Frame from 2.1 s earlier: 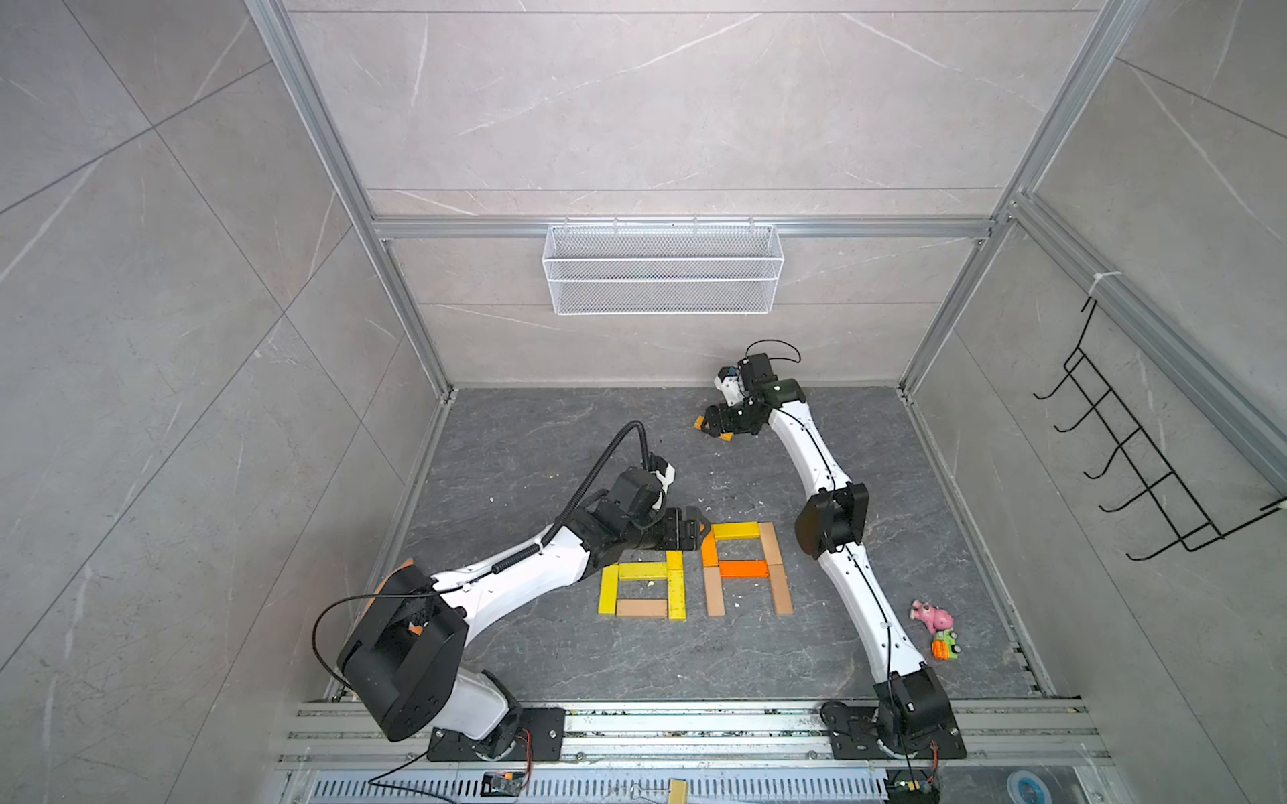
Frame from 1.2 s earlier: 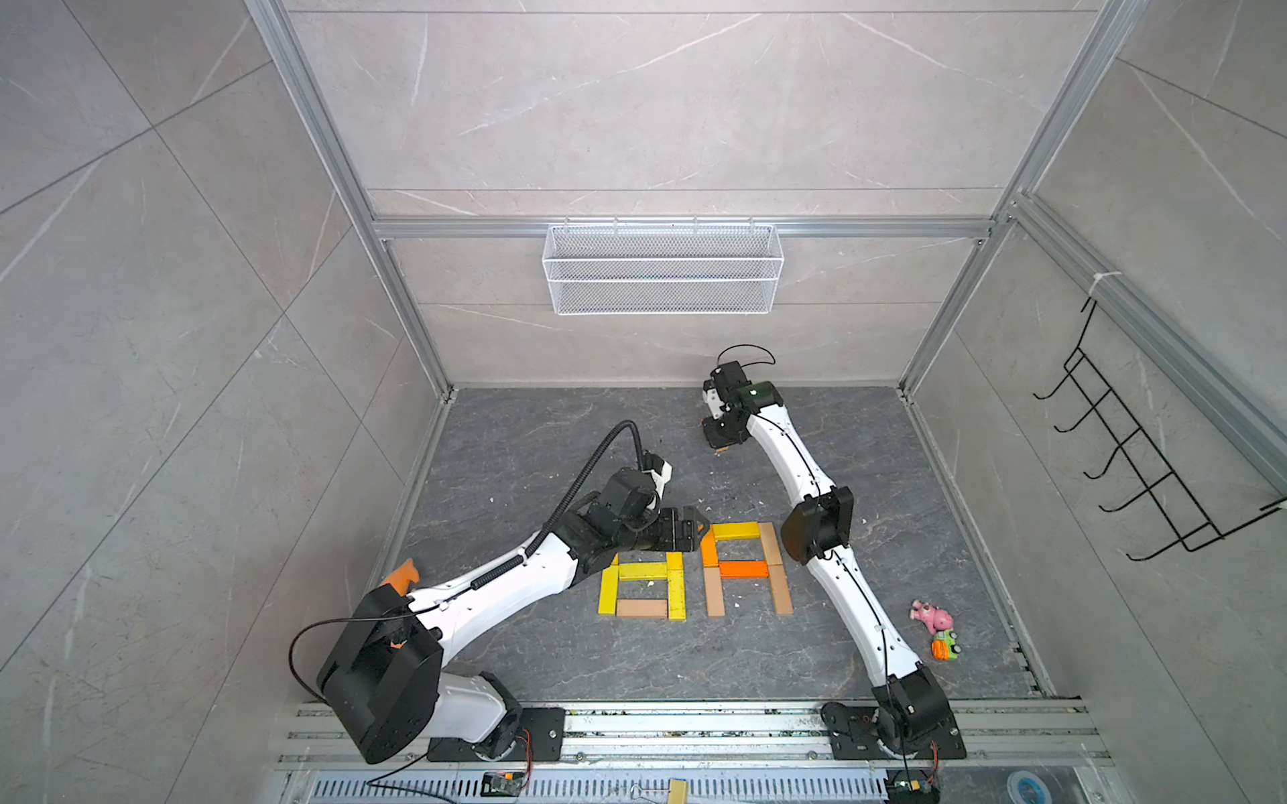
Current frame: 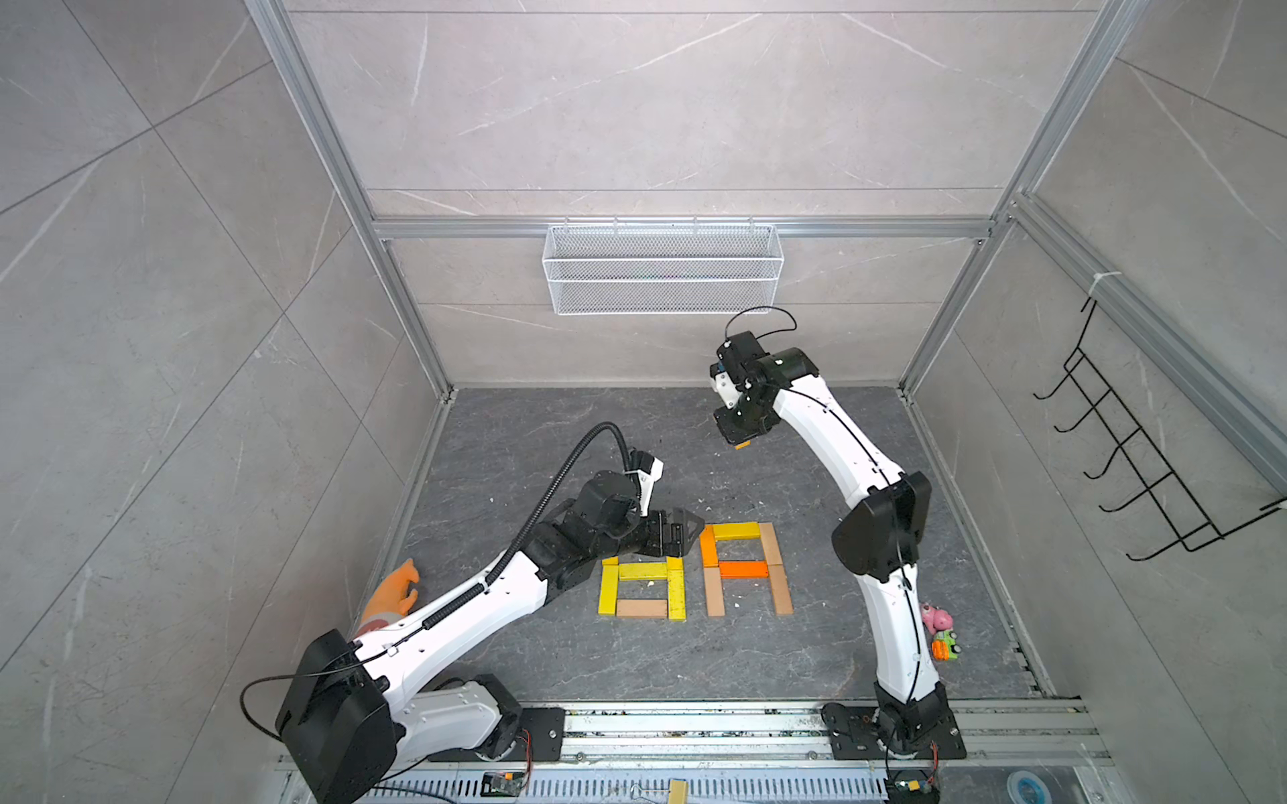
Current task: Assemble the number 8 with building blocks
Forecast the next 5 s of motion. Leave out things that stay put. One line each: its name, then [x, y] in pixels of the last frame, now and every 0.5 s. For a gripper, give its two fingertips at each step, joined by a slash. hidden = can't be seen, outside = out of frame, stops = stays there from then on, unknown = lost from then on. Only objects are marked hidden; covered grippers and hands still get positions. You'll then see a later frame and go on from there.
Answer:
orange-yellow rectangular block: [744, 436] [756, 462] hidden hidden hidden hidden hidden hidden [762, 635] stops
robot's left gripper: [660, 520]/[703, 525] [657, 531]/[700, 537] [654, 530]/[697, 535] [641, 542]/[686, 548] [638, 547]/[682, 553] [638, 547]/[682, 554] [646, 550]/[689, 561] [686, 567]/[723, 598] [730, 583]/[757, 624] [764, 604]/[778, 641] [768, 623]/[777, 655]
robot's right gripper: [728, 438]/[742, 432] [758, 471]/[774, 465] [751, 540]/[767, 534] [747, 630]/[762, 620] [744, 664]/[759, 653] [737, 670]/[768, 653] [755, 669]/[788, 662] [783, 656]/[806, 659] [795, 642]/[806, 644] [819, 635]/[847, 637] [834, 639]/[860, 637]

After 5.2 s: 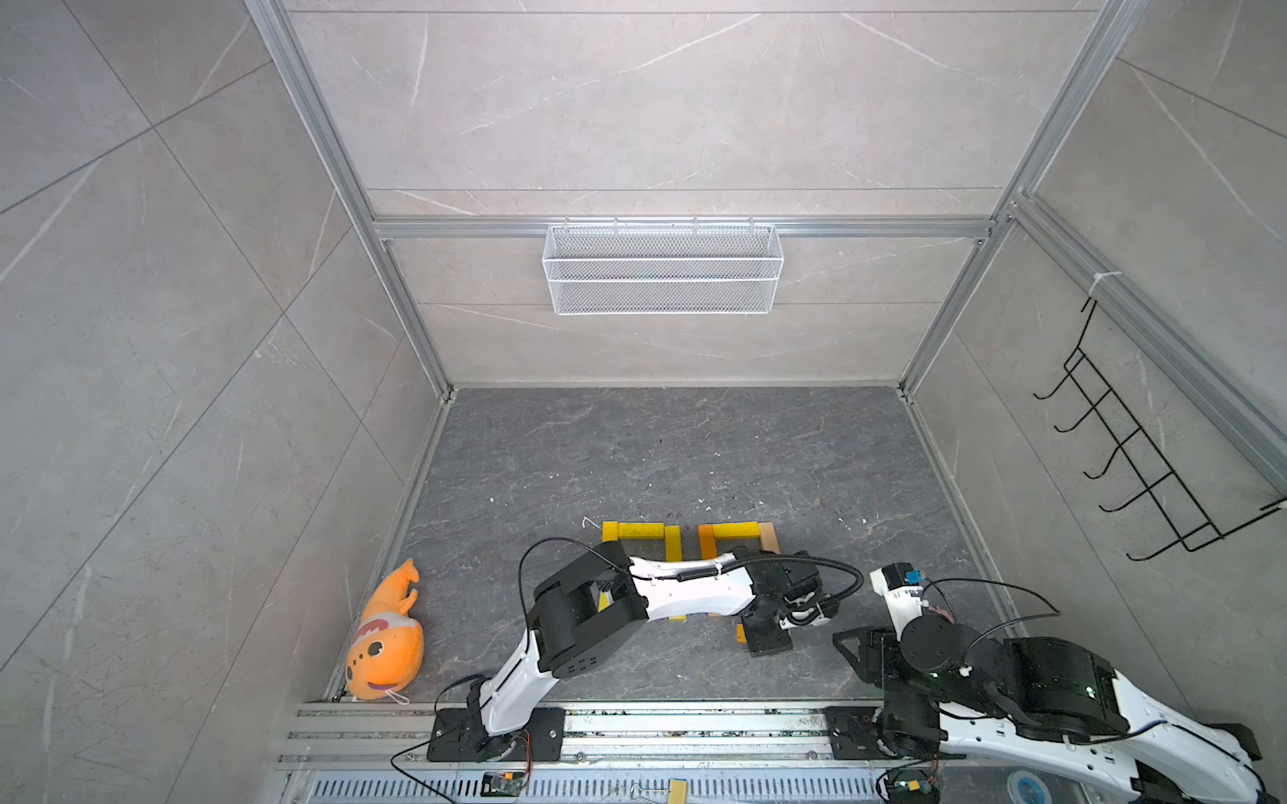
orange-yellow rectangular block: [762, 635] [759, 635] [755, 627] [750, 613] stops
robot's left gripper: [767, 626]/[775, 655] [765, 627]/[769, 645] [759, 620]/[762, 638] [756, 604]/[759, 621] stops

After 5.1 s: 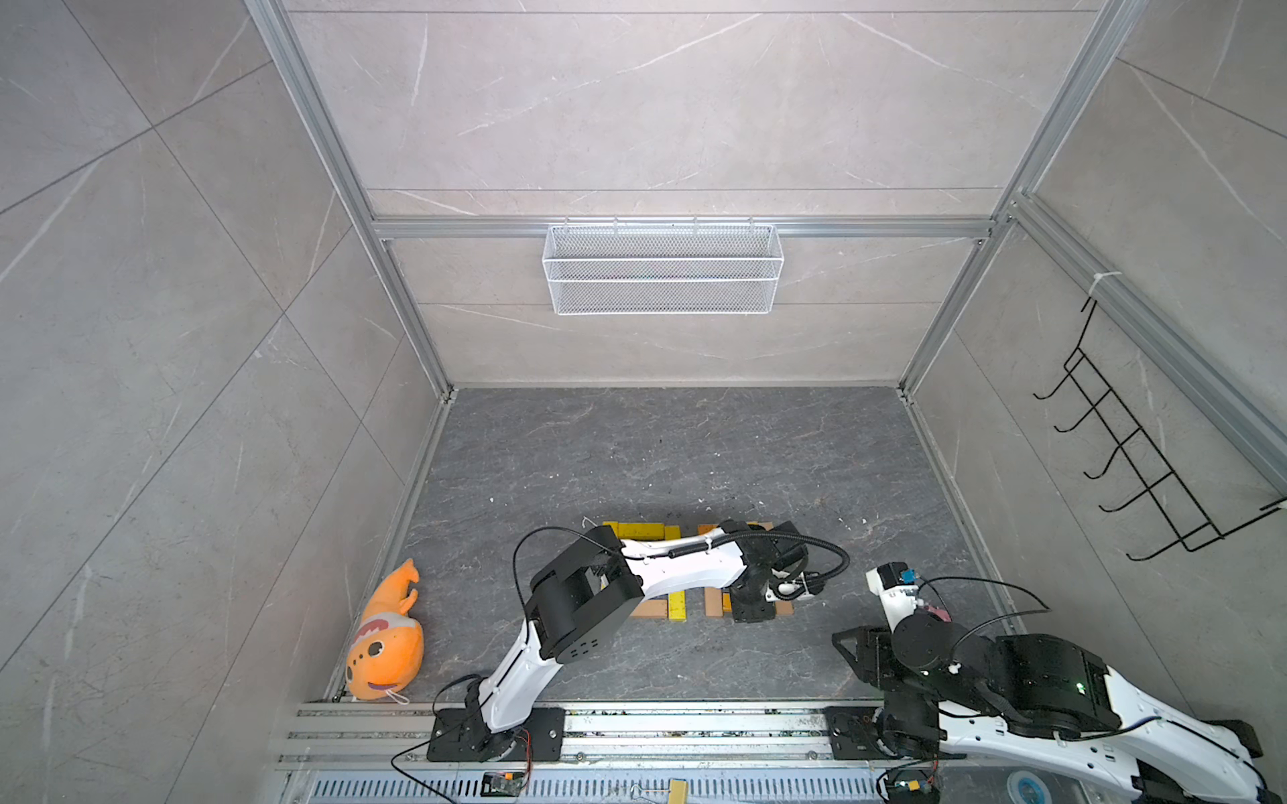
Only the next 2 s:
robot's left gripper: [753, 595]/[757, 620] [760, 562]/[771, 593] [630, 499]/[676, 524] [501, 525]/[555, 520] [490, 521]/[541, 518]
robot's right gripper: [833, 639]/[858, 637] [818, 629]/[856, 626] [769, 576]/[825, 572] [801, 498]/[859, 506] [835, 500]/[889, 511]

